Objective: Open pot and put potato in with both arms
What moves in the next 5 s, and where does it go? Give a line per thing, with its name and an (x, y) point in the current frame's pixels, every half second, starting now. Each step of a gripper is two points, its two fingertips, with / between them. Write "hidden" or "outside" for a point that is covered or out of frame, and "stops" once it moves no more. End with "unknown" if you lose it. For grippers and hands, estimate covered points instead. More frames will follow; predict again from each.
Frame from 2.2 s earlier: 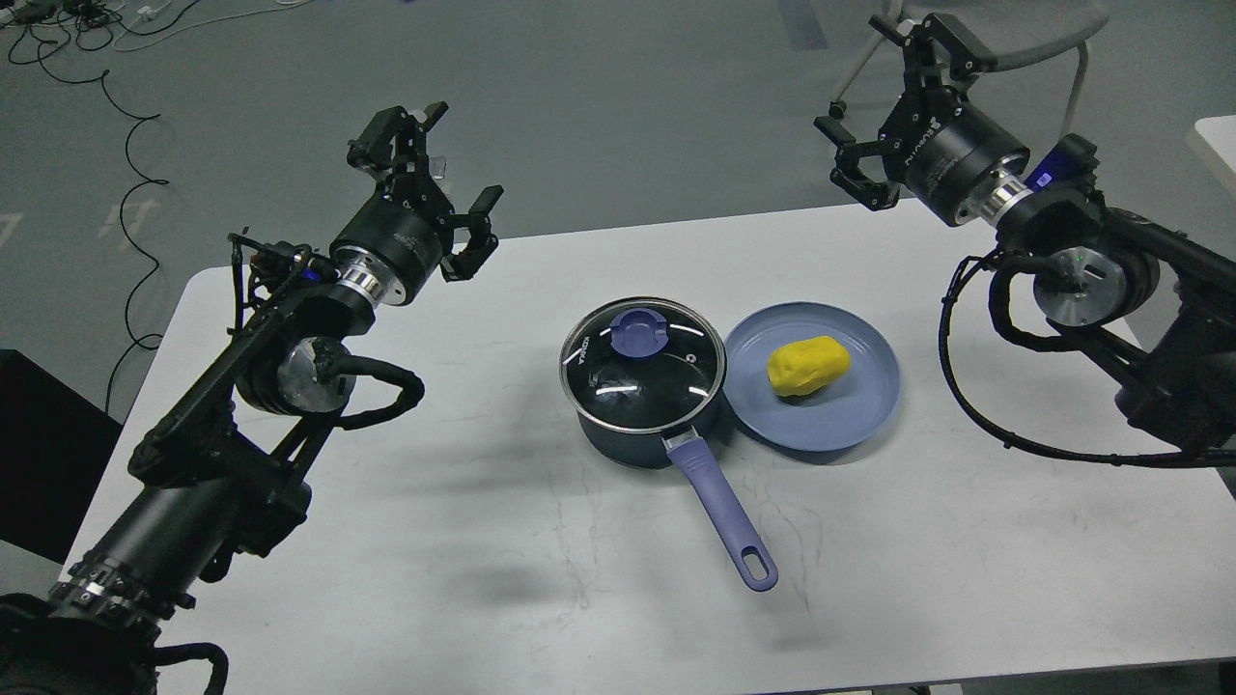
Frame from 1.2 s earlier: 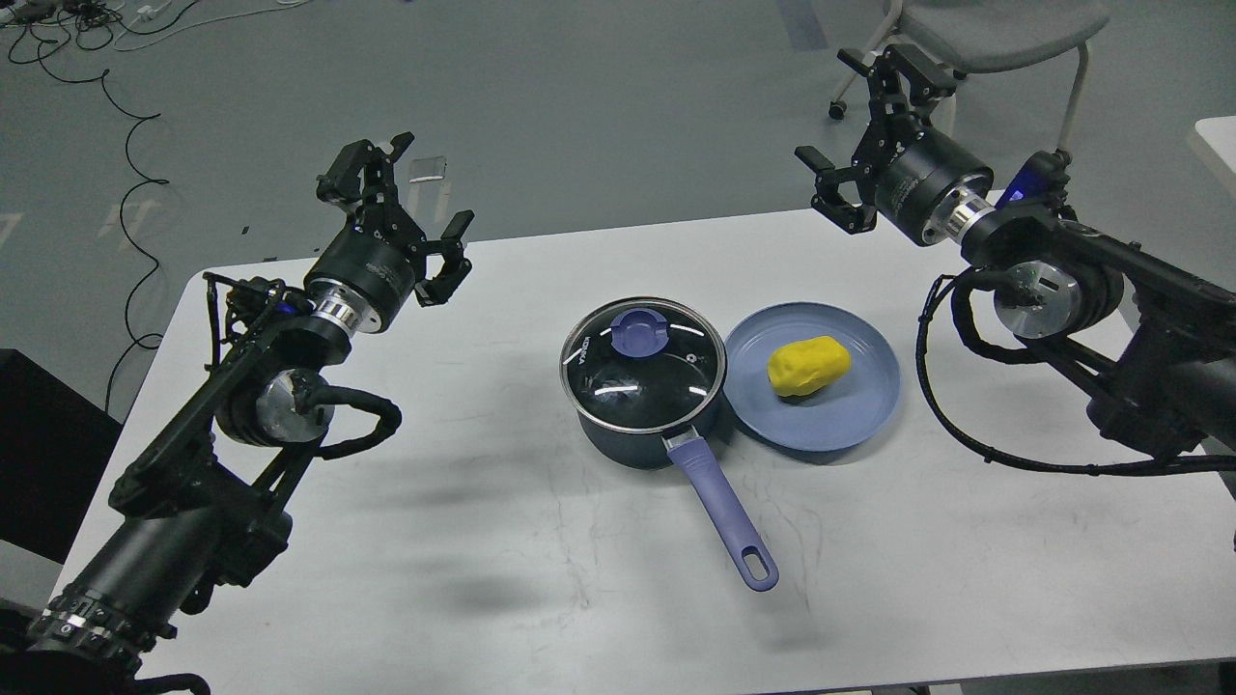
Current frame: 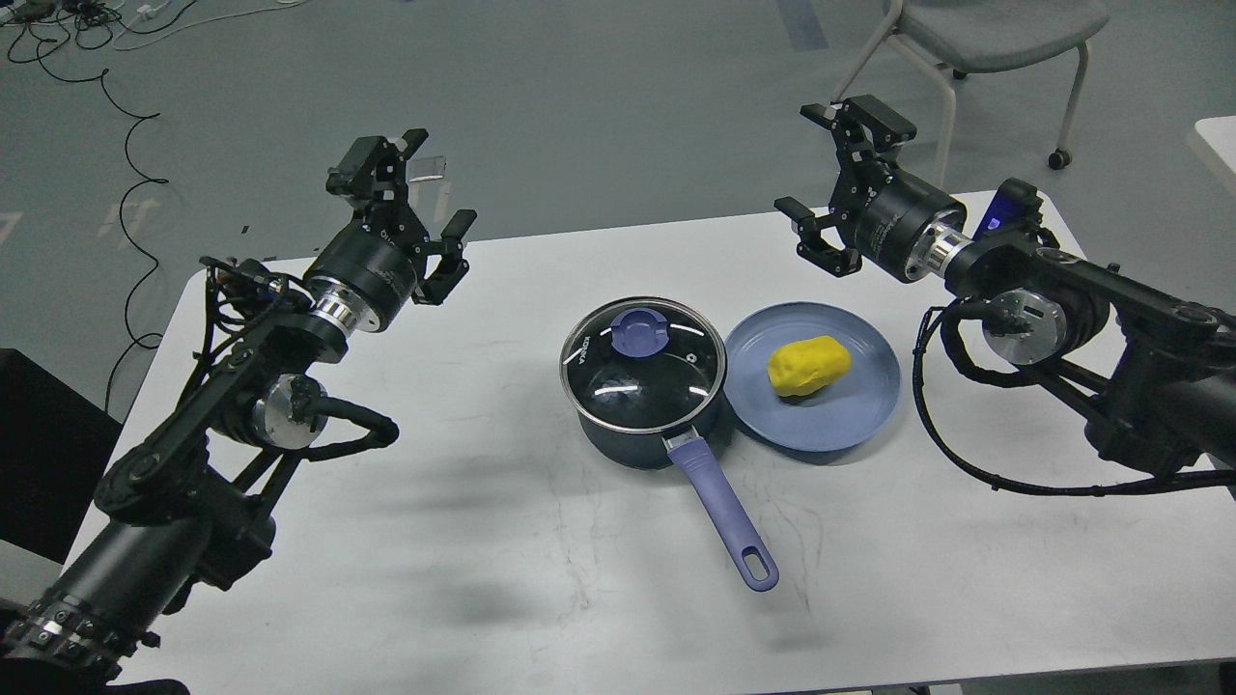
glass pot lid with blue knob: (643, 363) (643, 363) (643, 363) (643, 363) (643, 363) (643, 363) (643, 363) (643, 363) (645, 360) (640, 350) (550, 357)
robot's left gripper: (424, 122)/(468, 197) (597, 206)/(544, 214) (662, 288)/(597, 237) (699, 333)/(638, 282) (709, 351)/(649, 300) (696, 348)/(636, 300) (680, 356)/(620, 310) (678, 359)/(627, 319) (675, 357)/(636, 327) (674, 350)/(635, 316) (562, 329)/(523, 294)
robot's right gripper: (804, 110)/(777, 196) (898, 94)/(862, 179) (958, 121)/(919, 204) (963, 134)/(925, 215) (965, 138)/(927, 219) (967, 144)/(930, 224) (970, 148)/(932, 227) (972, 157)/(935, 235) (975, 163)/(939, 241) (977, 175)/(943, 252) (971, 172)/(936, 249)

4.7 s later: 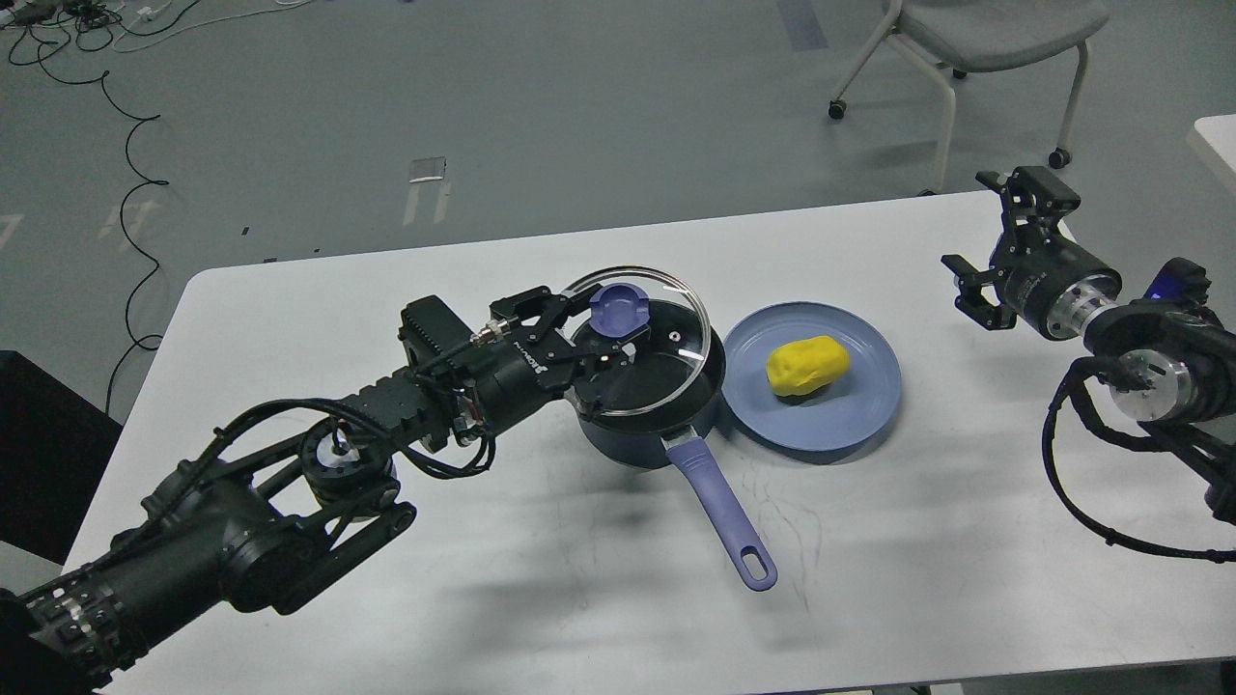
glass pot lid with blue knob: (630, 342) (473, 373) (433, 432) (438, 449) (428, 436) stops
yellow potato: (807, 365) (807, 365) (807, 365) (807, 365) (807, 365) (807, 365) (807, 365) (804, 372) (807, 373) (813, 365) (777, 275)
robot's left gripper: (642, 337)/(604, 302) (501, 373)/(463, 338) (458, 436)/(417, 403) (449, 461)/(393, 420) (429, 316)/(370, 299) (347, 119)/(322, 164) (371, 58)/(404, 148) (375, 84)/(407, 170) (365, 89)/(398, 173) stops
robot's right gripper: (977, 175)/(942, 252) (969, 177)/(935, 253) (961, 181)/(928, 257) (963, 182)/(930, 258) (927, 178)/(905, 255) (805, 252)/(844, 286) (788, 339)/(838, 316) (773, 378)/(819, 346) (780, 381)/(810, 359) (789, 377)/(811, 359) (757, 282)/(779, 264)

